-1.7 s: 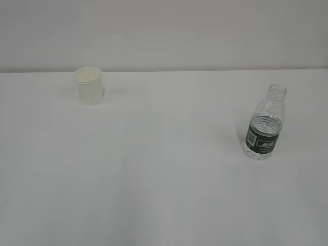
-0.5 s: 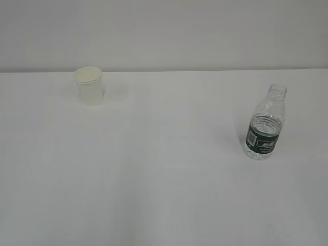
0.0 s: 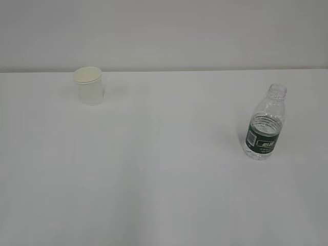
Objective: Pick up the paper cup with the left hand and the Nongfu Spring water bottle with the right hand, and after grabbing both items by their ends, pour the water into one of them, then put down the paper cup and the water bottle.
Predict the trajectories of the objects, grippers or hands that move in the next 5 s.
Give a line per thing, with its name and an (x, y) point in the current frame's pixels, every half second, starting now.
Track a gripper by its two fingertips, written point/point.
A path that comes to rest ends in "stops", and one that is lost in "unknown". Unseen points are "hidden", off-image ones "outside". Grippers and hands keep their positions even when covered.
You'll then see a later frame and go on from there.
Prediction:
robot's left gripper: outside outside outside outside (13, 52)/(46, 56) (38, 65)/(67, 71) (51, 78)/(78, 84) (60, 94)/(85, 101) stops
robot's right gripper: outside outside outside outside outside outside (306, 140)/outside (274, 158)/(300, 154) (258, 148)/(288, 144) (251, 146)/(279, 142) (248, 131)/(276, 128)

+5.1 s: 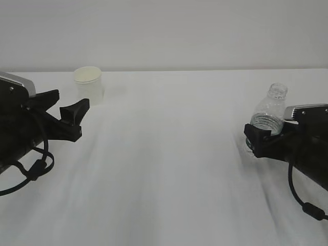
clear water bottle with green label: (265, 124) (266, 124) (268, 123) (269, 123) (269, 122) (275, 118) (280, 113) (284, 109) stops
robot's left gripper: (61, 95)/(86, 102) (61, 96)/(86, 103) (61, 96)/(85, 103) (61, 96)/(85, 103) (61, 96)/(85, 103) (66, 113)/(89, 120) (68, 109)/(91, 116) (67, 109)/(90, 115) (67, 101)/(92, 106) (65, 105)/(92, 110) (69, 89)/(96, 94)
robot's right gripper: (248, 130)/(275, 127) (244, 132)/(270, 129) (247, 131)/(267, 129) (249, 131)/(266, 129) (248, 133)/(265, 130) (257, 122)/(275, 117) (261, 121)/(280, 116) (262, 124)/(280, 119) stops

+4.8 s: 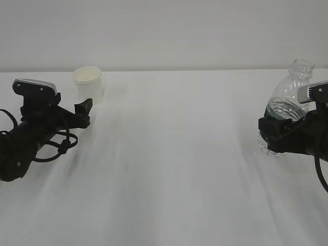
robot's left gripper: (63, 96)/(90, 100) (66, 88)/(92, 91) (70, 95)/(94, 97) (74, 94)/(98, 96) (77, 85)/(100, 87) (78, 85)/(100, 87) (82, 89)/(103, 92) (82, 83)/(104, 86) (82, 82)/(104, 85) (83, 81)/(103, 83) (84, 79)/(102, 82)

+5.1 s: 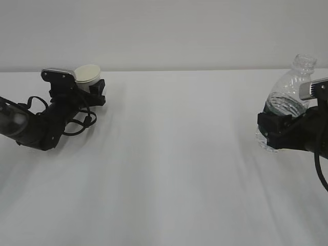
white paper cup: (89, 85) (92, 85) (82, 90) (77, 92) (85, 105) (114, 123) (140, 137) (165, 145) (186, 153) (194, 151) (212, 155)
clear water bottle with green label: (284, 105) (284, 105) (284, 105) (284, 105) (284, 105) (284, 105) (283, 106) (282, 107) (283, 115) (290, 107) (294, 110)
robot's left gripper: (85, 80)/(102, 83) (88, 81)/(105, 84) (76, 87)/(93, 89) (73, 87)/(90, 91) (85, 99)/(101, 105) (111, 116)/(124, 123) (145, 132)/(156, 143) (171, 136)/(182, 150) (187, 144)/(198, 161) (196, 142)/(206, 158) (215, 146)/(226, 164)
robot's right gripper: (260, 119)/(278, 114) (260, 119)/(278, 114) (260, 119)/(278, 114) (260, 119)/(278, 114) (260, 119)/(278, 114) (260, 119)/(278, 115) (260, 120)/(277, 115) (259, 122)/(277, 116) (262, 130)/(279, 124) (269, 125)/(287, 117) (276, 129)/(293, 119)

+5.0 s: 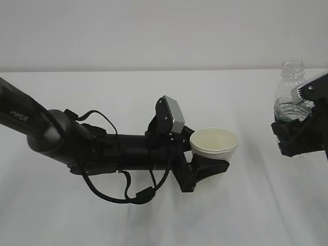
white paper cup: (212, 155) (218, 159) (225, 163) (229, 164) (230, 163) (231, 163) (233, 164) (234, 167) (234, 168) stops
clear water bottle with green label: (294, 110) (292, 113) (289, 116) (289, 120) (290, 122) (291, 125) (292, 128) (291, 126) (290, 123) (289, 120) (288, 118)
robot's left gripper: (215, 146)/(226, 164) (218, 147)/(228, 165) (220, 148)/(231, 167) (231, 154)/(242, 174) (232, 152)/(242, 173) (233, 154)/(244, 174) (234, 156)/(245, 177) (237, 158)/(247, 180) (237, 158)/(247, 180) (237, 161)/(247, 182) (240, 160)/(250, 181)
robot's right gripper: (276, 129)/(293, 119) (276, 130)/(293, 119) (278, 133)/(292, 117) (281, 137)/(291, 118) (282, 137)/(290, 117) (284, 138)/(289, 117) (285, 138)/(288, 116) (285, 136)/(286, 115) (283, 132)/(284, 111) (282, 127)/(282, 106) (282, 125)/(282, 104)

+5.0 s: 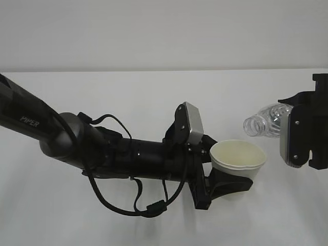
clear water bottle with green label: (289, 118) (287, 115) (285, 112) (284, 111) (283, 111) (281, 109) stops
robot's right gripper: (282, 125)/(282, 104) (282, 122)/(282, 101) (281, 116)/(280, 95) (280, 114)/(280, 93) (279, 113)/(278, 92) (279, 110)/(277, 89) stops

